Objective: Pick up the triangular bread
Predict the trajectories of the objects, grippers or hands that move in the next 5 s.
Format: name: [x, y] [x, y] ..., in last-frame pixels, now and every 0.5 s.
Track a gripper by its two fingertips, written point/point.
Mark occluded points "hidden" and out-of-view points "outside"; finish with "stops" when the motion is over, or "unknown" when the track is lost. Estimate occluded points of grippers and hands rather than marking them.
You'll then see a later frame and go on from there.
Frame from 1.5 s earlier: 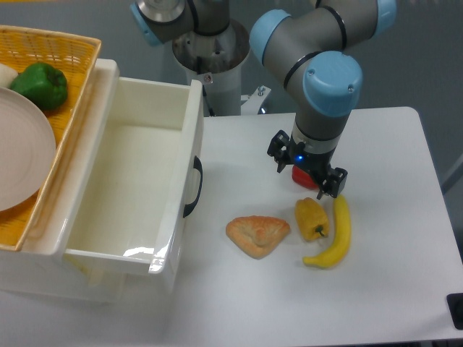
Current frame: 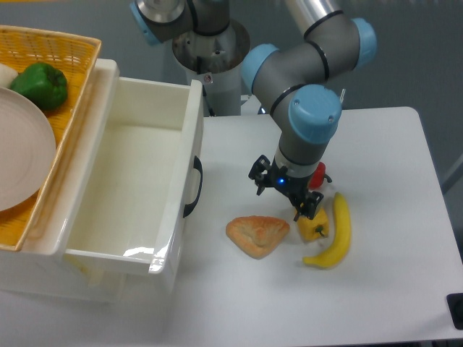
triangular bread: [258, 236] [258, 236] [258, 236] [258, 236] [258, 236] [258, 236] [258, 236] [259, 237] [267, 233] [281, 210] [288, 191]
gripper: [296, 215]/[262, 191] [285, 227]/[253, 202] [283, 236]/[253, 211] [282, 241]/[253, 216] [277, 239]/[249, 214] [277, 239]/[250, 215] [271, 237]/[252, 222] [265, 232]/[259, 228] [271, 231]/[271, 231] [290, 204]/[290, 204] [294, 182]/[294, 182]

